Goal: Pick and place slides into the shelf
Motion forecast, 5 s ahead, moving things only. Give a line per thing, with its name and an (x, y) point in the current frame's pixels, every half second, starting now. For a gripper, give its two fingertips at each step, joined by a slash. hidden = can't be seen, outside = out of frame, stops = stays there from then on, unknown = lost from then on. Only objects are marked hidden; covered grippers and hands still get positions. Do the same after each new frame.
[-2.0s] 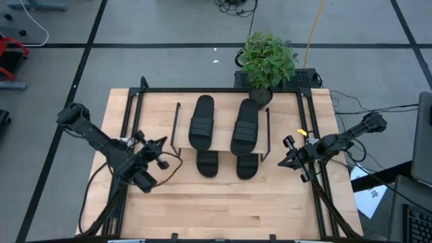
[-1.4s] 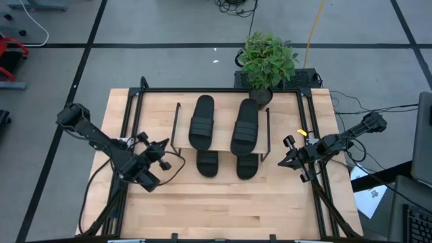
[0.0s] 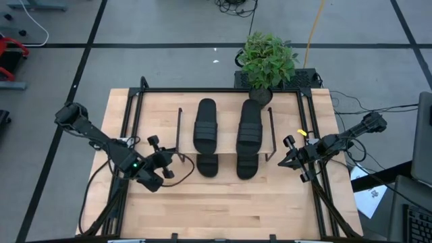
robot's left gripper: (178, 148)/(178, 148) (168, 140)/(168, 140) (168, 170)/(168, 170) (178, 135)/(178, 135) (167, 134)/(167, 134) (167, 139)/(167, 139) (167, 138)/(167, 138) (169, 144)/(169, 144) stops
robot's right gripper: (277, 166)/(277, 166) (276, 163)/(276, 163) (279, 160)/(279, 160) (279, 150)/(279, 150) (283, 146)/(283, 146) (278, 149)/(278, 149) (276, 148)/(276, 148) (275, 152)/(275, 152) stops

